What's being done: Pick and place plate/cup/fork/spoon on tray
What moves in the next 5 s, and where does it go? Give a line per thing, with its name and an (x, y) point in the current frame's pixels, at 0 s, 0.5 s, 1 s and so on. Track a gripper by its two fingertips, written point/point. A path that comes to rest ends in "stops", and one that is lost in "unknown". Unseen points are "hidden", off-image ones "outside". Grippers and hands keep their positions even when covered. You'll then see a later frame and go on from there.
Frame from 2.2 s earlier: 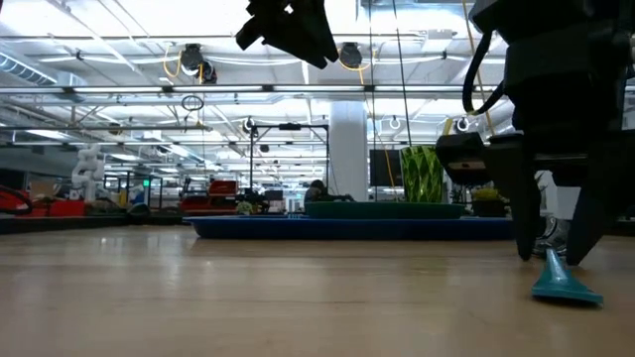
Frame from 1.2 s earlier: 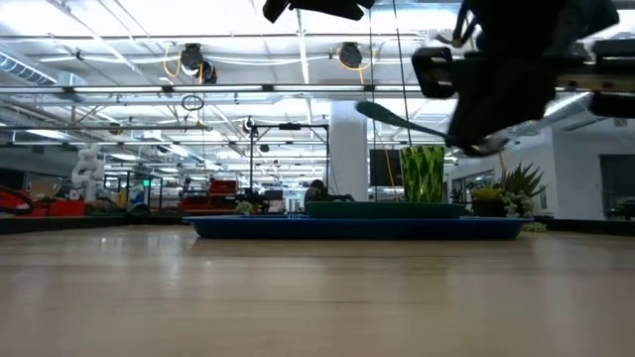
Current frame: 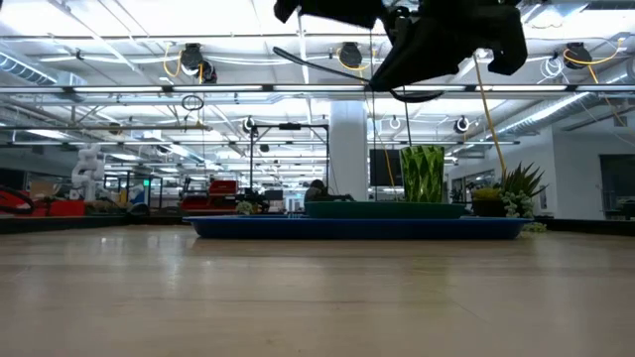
spoon with teal handle: (357, 78) (357, 84) (357, 90) (358, 91) (353, 95) (328, 112) (303, 130) (267, 152) (245, 194) (249, 203) (249, 207)
robot's left gripper: (373, 19)/(382, 11) (355, 71)/(363, 68) (357, 91)/(365, 89) (360, 102)/(368, 101) (362, 102)/(368, 101) (365, 102)/(366, 102) (324, 135)/(324, 135) (267, 158)/(268, 158) (248, 203)/(249, 203) (258, 211)/(260, 212) (255, 216)/(257, 216)
robot's right gripper: (379, 86)/(379, 86) (376, 93)/(376, 93) (378, 95)/(378, 95) (378, 96)/(378, 96) (378, 96)/(378, 96) (379, 95)/(377, 95) (416, 75)/(412, 74) (442, 55)/(438, 55) (447, 51)/(443, 51) (445, 48)/(441, 48) (446, 44)/(442, 44)

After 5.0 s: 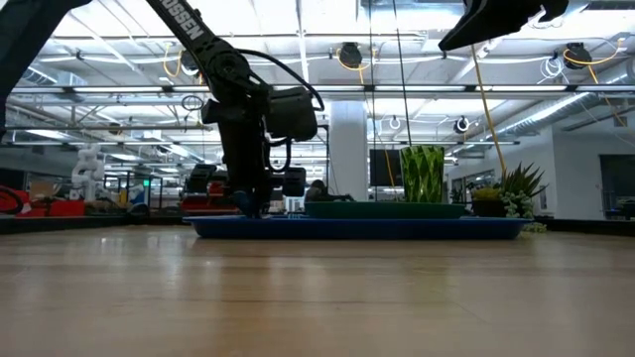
robot's left gripper: (255, 216)/(257, 216) (251, 224)/(258, 225) (253, 211)/(259, 212) (263, 127)/(268, 127) (249, 76)/(253, 76) (269, 66)/(271, 65) (281, 91)/(282, 88) (278, 102)/(279, 100) (272, 69)/(274, 66) stops
robot's right gripper: (446, 44)/(442, 44) (446, 44)/(442, 44) (448, 46)/(444, 47) (445, 38)/(441, 39) (459, 24)/(453, 29) (502, 36)/(501, 36) (491, 61)/(491, 61) (479, 78)/(479, 78) (482, 84)/(482, 84) (494, 82)/(494, 82) (507, 66)/(507, 66)

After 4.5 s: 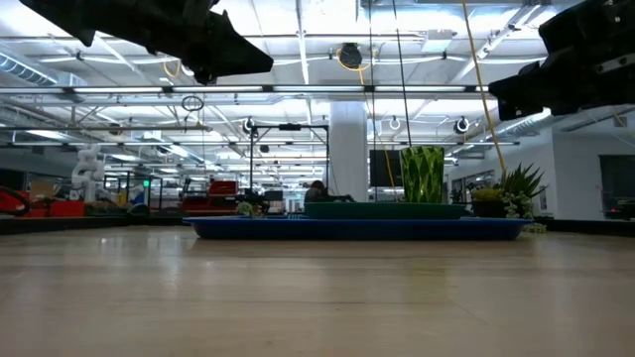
robot's left gripper: (272, 67)/(274, 64) (272, 65)/(273, 62) (272, 65)/(274, 62) (272, 65)/(273, 62) (263, 71)/(263, 67) (226, 90)/(223, 86) (192, 96)/(187, 92) (172, 73)/(166, 69) (166, 91)/(161, 87) (154, 64)/(149, 60) (151, 58)/(147, 55)
robot's right gripper: (494, 82)/(494, 82) (507, 66)/(507, 66) (508, 67)/(508, 67) (511, 83)/(511, 83) (511, 85)/(511, 85) (509, 64)/(509, 64) stops

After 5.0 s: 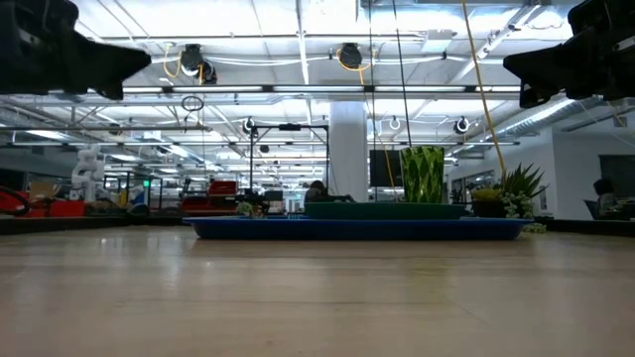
robot's left gripper: (151, 58)/(147, 55) (151, 85)/(147, 83) (152, 81)/(147, 78) stops

